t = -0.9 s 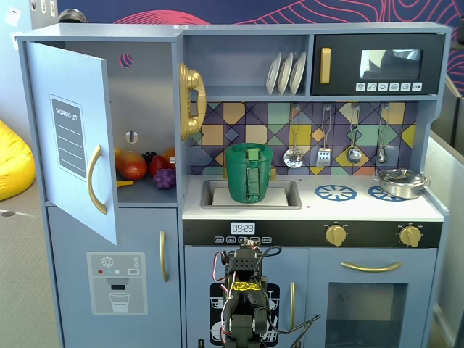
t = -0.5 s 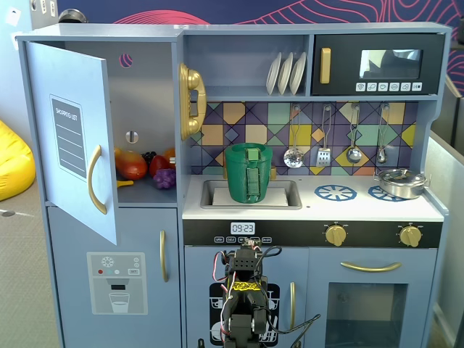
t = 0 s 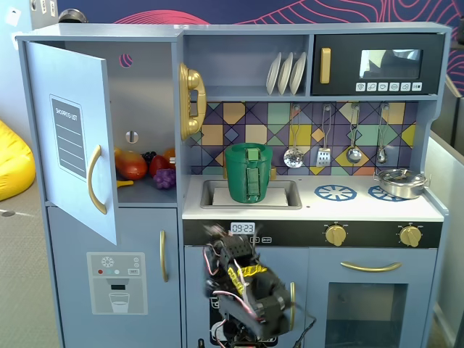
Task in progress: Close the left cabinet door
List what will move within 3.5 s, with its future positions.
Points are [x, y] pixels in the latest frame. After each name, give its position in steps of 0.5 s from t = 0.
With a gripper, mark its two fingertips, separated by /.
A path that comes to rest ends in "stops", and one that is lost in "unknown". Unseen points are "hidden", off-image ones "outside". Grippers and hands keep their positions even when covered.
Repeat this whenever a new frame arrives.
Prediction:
blue cabinet door with shopping list: [70, 138] [70, 138] [70, 138] [73, 137] [80, 134] [89, 130] [98, 126] [104, 123]
black robot gripper: [209, 260]/[210, 270] [130, 268]/[130, 277] [71, 260]/[70, 271] [52, 237]/[50, 249] [85, 219]/[82, 231] [140, 221]/[138, 234] [194, 223]/[194, 236] [226, 225]/[227, 238]

